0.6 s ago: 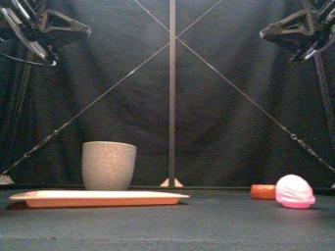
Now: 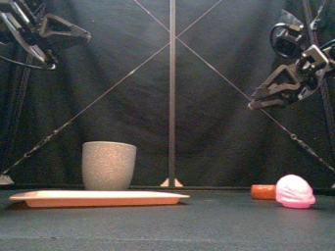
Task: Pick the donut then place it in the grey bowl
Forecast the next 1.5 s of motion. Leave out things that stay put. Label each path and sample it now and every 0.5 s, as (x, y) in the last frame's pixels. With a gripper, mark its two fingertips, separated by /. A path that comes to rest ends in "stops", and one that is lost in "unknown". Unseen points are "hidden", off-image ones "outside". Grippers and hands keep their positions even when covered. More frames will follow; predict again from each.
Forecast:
right gripper: (250, 107)/(251, 104) (262, 147)/(261, 136) (271, 176)/(268, 169) (270, 188)/(266, 183)

